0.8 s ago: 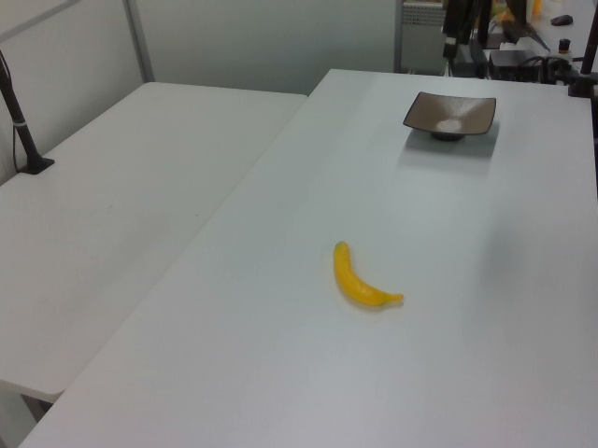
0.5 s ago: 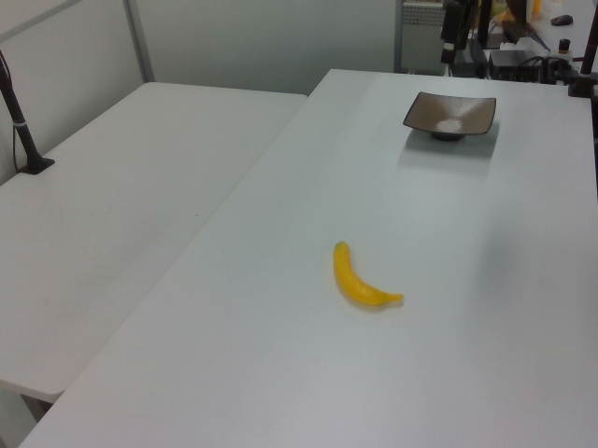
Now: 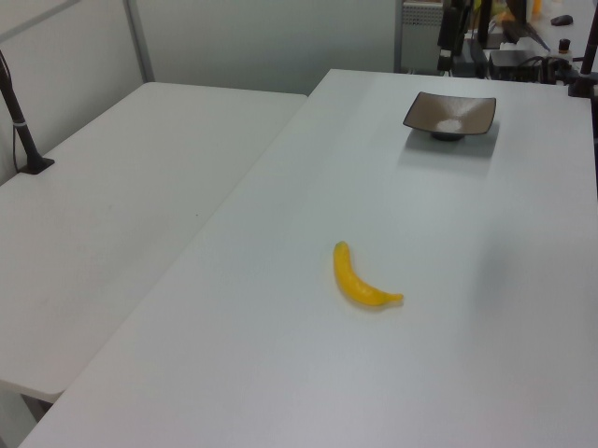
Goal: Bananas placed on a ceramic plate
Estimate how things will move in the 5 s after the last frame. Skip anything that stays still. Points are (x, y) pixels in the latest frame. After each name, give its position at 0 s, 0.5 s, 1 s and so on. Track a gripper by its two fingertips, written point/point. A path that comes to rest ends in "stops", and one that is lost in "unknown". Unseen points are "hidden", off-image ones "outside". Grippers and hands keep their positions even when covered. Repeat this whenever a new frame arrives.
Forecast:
yellow banana: (358, 283) (358, 283) (358, 283) (358, 283) (358, 283) (358, 283) (359, 281) (360, 279) (353, 256) (365, 183) (398, 103)
gripper: (453, 56)/(443, 70) (439, 85)/(414, 99) (408, 126)/(367, 132) (386, 189)/(343, 198) (371, 237)/(331, 249) (365, 259)/(327, 272) (366, 269)/(332, 282) (355, 276)/(342, 282) (347, 263)/(334, 267) (357, 185)/(344, 189) (399, 104)/(391, 108)

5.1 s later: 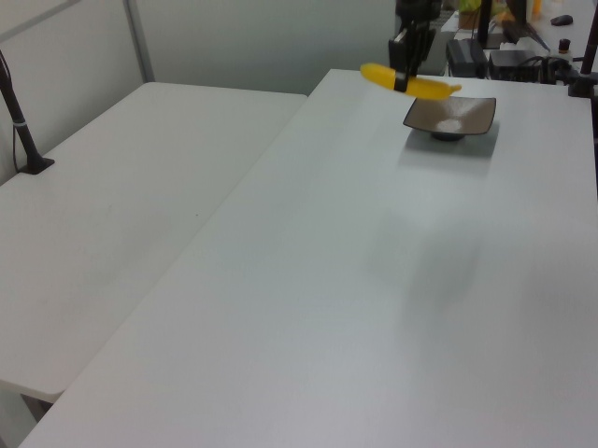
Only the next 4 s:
yellow banana: (409, 83) (423, 56) (442, 51) (446, 62) (442, 82) (440, 101) (442, 109) (444, 116) (443, 116)
gripper: (407, 88)/(399, 92) (425, 60)/(422, 65) (448, 52)/(448, 57) (454, 66)/(453, 71) (447, 85)/(447, 90) (443, 106)/(442, 112) (447, 113)/(447, 120) (449, 106)/(449, 120) (456, 61)/(449, 80)

